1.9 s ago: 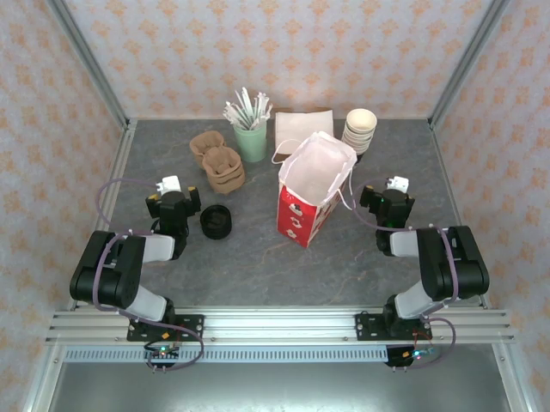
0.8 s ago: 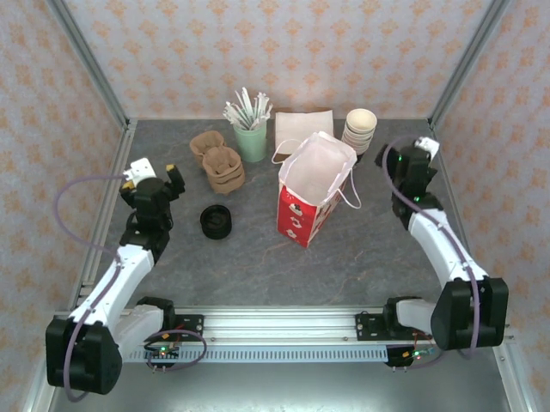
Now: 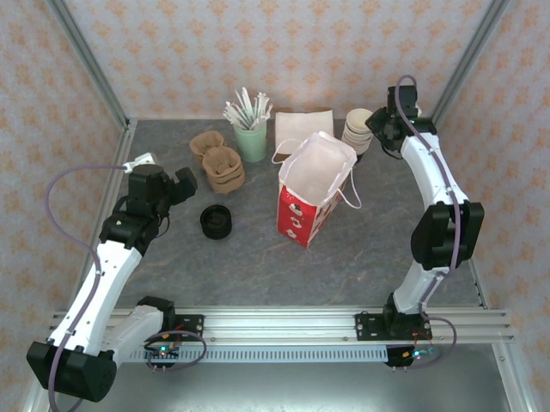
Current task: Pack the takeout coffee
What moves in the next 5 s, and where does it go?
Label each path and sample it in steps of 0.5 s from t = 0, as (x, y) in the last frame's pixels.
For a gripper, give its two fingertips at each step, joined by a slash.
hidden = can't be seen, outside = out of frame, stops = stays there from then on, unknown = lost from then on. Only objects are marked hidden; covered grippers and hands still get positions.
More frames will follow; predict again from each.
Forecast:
green paper cup: (359, 128) (359, 128) (355, 127) (355, 112) (384, 141) (361, 220) (304, 250) (286, 249) (293, 227) (291, 227) (267, 239)
red and white paper bag: (314, 189) (314, 189) (314, 189) (314, 189) (314, 189) (314, 189) (314, 189) (316, 183) (321, 173) (326, 167) (327, 168)
robot's left gripper: (154, 188)/(185, 174) (162, 188)/(193, 176) (161, 189)/(192, 177) (161, 189)/(192, 177) (156, 185)/(188, 173) (172, 211)/(202, 201) (178, 217)/(207, 206) (180, 221)/(209, 210) (181, 221)/(209, 210) (182, 222)/(210, 210) (184, 225)/(210, 214)
robot's right gripper: (374, 123)/(385, 134) (369, 122)/(376, 128) (370, 124)/(370, 125) (373, 111)/(373, 111) (408, 114)/(408, 114) (381, 220)/(382, 220) (325, 253)/(325, 253) (287, 242)/(287, 242) (305, 222)/(305, 222) (315, 220)/(315, 220) (283, 240)/(283, 240)

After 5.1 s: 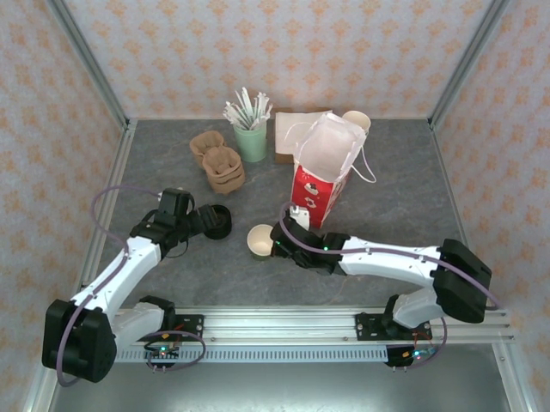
green paper cup: (261, 242) (253, 235) stops
black cup lid: (216, 220) (216, 220) (215, 220) (215, 220) (216, 216) (218, 207) (220, 204) (223, 205) (229, 205) (244, 204) (255, 207)
robot's left gripper: (185, 226)/(209, 216) (189, 226)/(207, 218) (193, 227)/(207, 221) (197, 225)/(205, 222) (200, 224)/(203, 222) (202, 213)/(205, 212) (207, 209)/(210, 208) (211, 209)/(214, 209) (209, 210)/(216, 209) (203, 183)/(224, 190) (217, 202)/(232, 232)
robot's right gripper: (279, 238)/(280, 238) (269, 230)/(272, 230) (271, 231)/(278, 231) (272, 223)/(280, 224) (276, 216)/(284, 217) (248, 202)/(259, 204) (226, 200)/(241, 199) (233, 198)/(241, 197) (240, 200)/(242, 199) (260, 197)/(262, 197) (270, 204)/(271, 204)

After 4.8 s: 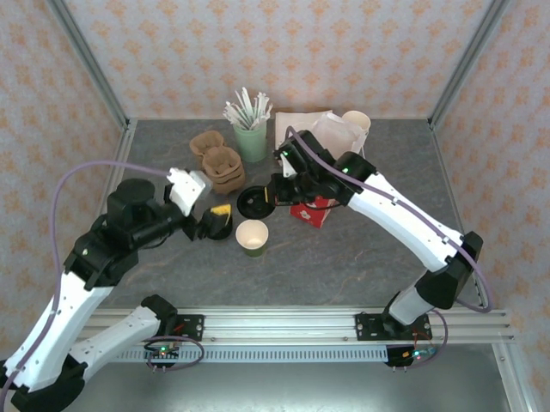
black cup lid: (255, 203) (256, 214) (256, 218) (256, 219) (256, 220) (258, 217) (261, 209) (252, 212) (247, 221) (247, 227) (247, 230)
robot's left gripper: (210, 185)/(229, 206) (230, 218)/(236, 248) (240, 209)/(246, 248) (242, 212)/(246, 232) (244, 221)/(245, 230) (249, 221)/(250, 225) (255, 215)/(257, 217) (246, 214)/(248, 215) (238, 226)/(239, 226) (240, 230)/(241, 229) (239, 232)/(242, 230)
robot's right gripper: (270, 197)/(271, 197) (270, 210)/(271, 210) (268, 215)/(269, 215) (267, 216)/(268, 216) (267, 216)/(269, 216) (271, 210)/(273, 210) (271, 189)/(284, 191) (280, 196)/(291, 198) (264, 222)/(275, 226) (261, 221)/(273, 225) (257, 225)/(269, 230)

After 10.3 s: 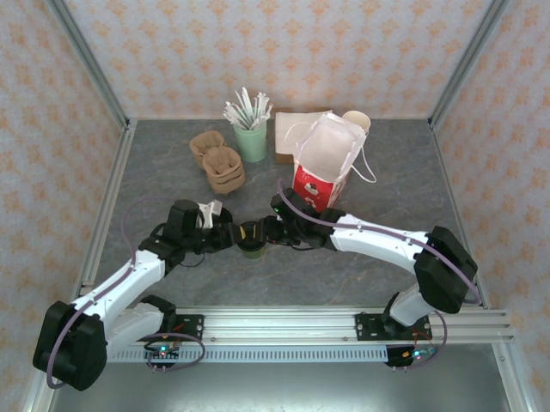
robot's left gripper: (237, 239)/(244, 235) (237, 238)/(244, 235) (236, 238)/(244, 235) (235, 237)/(244, 233) (231, 236)/(244, 230) (226, 231)/(241, 225) (202, 200)/(218, 191) (188, 171)/(197, 158) (192, 156)/(199, 143) stops
robot's right gripper: (258, 233)/(270, 235) (258, 233)/(269, 236) (257, 233)/(271, 236) (255, 231)/(270, 234) (254, 230)/(271, 233) (255, 229)/(273, 232) (247, 210)/(266, 213) (252, 199)/(269, 202) (258, 191)/(275, 195) stops

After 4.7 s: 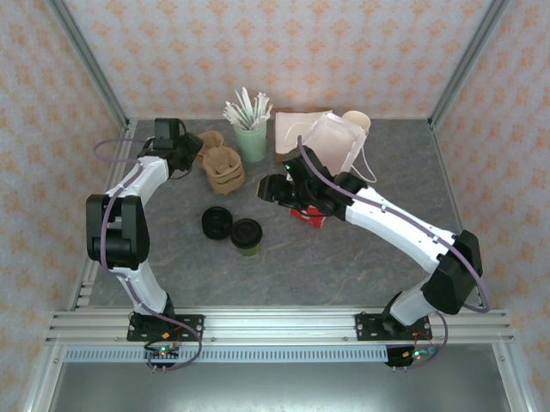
brown pulp cup carrier: (216, 154) (216, 154) (216, 154) (216, 153) (216, 148) (210, 130) (205, 112) (218, 130) (232, 147) (241, 158) (246, 159)
robot's left gripper: (191, 156)/(197, 144) (191, 154)/(197, 142) (192, 156)/(198, 146) (195, 155)/(197, 150) (198, 146)/(198, 145) (195, 125)/(195, 125) (180, 101)/(180, 101) (207, 123)/(207, 123) (215, 137)/(215, 137) (220, 138)/(220, 138) (214, 142)/(221, 135)
robot's right gripper: (262, 191)/(279, 195) (262, 191)/(279, 195) (262, 190)/(279, 195) (263, 191)/(280, 196) (264, 190)/(281, 195) (267, 187)/(284, 192) (278, 173)/(293, 175) (280, 167)/(292, 166) (264, 177)/(273, 174) (259, 185)/(265, 181) (263, 187)/(263, 186)

